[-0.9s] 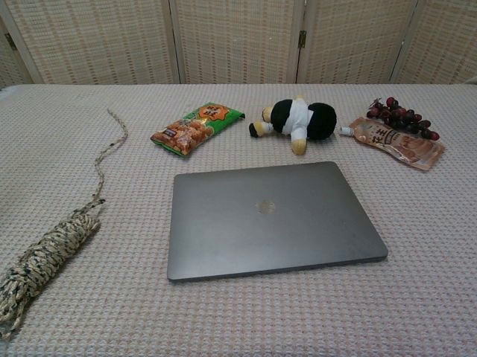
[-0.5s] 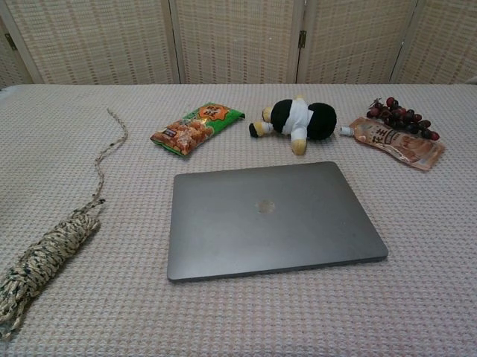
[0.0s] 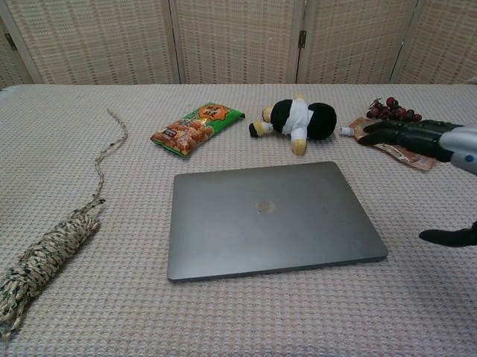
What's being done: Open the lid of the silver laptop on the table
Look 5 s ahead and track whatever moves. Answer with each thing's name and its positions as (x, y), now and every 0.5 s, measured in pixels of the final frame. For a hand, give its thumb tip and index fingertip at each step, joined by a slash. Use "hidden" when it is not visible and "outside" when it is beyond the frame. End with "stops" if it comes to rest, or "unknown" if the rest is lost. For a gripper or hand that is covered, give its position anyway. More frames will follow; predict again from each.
silver laptop: (271, 219) (271, 219) (271, 219) (271, 216) (261, 207) (256, 196) (249, 183) (248, 174) (250, 170) (250, 172) (255, 167)
green and orange snack bag: (198, 129) (198, 129) (198, 129) (198, 129) (198, 129) (197, 127) (197, 122) (195, 120) (194, 119) stops
left robot hand: outside outside outside outside outside outside (9, 220)/(59, 163) (69, 223)/(119, 173) (133, 222)/(178, 181) (164, 228)/(201, 195) (170, 228)/(206, 196)
right robot hand: (420, 235)/(359, 141) (337, 258)/(278, 178) (285, 272)/(227, 201) (281, 270)/(224, 201) (268, 252)/(217, 201) (253, 229)/(205, 186) (243, 195)/(195, 156) (246, 156)/(197, 125) (249, 144)/(200, 113) (244, 147)/(197, 116) (261, 142)/(215, 110)

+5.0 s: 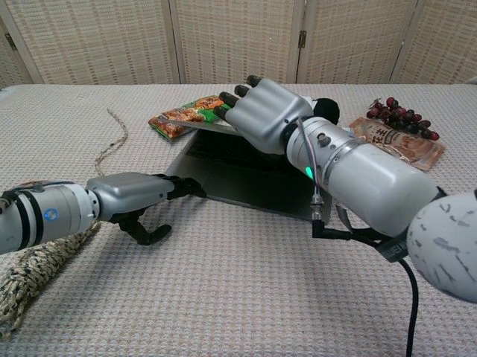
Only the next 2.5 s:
silver laptop: (255, 167) (259, 141) (263, 127) stops
left robot hand: (170, 228)/(206, 196) (170, 228)/(205, 196) (168, 228)/(203, 196) (166, 228)/(202, 197) (154, 216)/(190, 182) (62, 155)/(97, 112)
right robot hand: (261, 142)/(215, 110) (297, 89)/(253, 54) (329, 62)/(300, 26) (348, 49)/(329, 13) (348, 39)/(326, 0) (466, 33)/(455, 0)

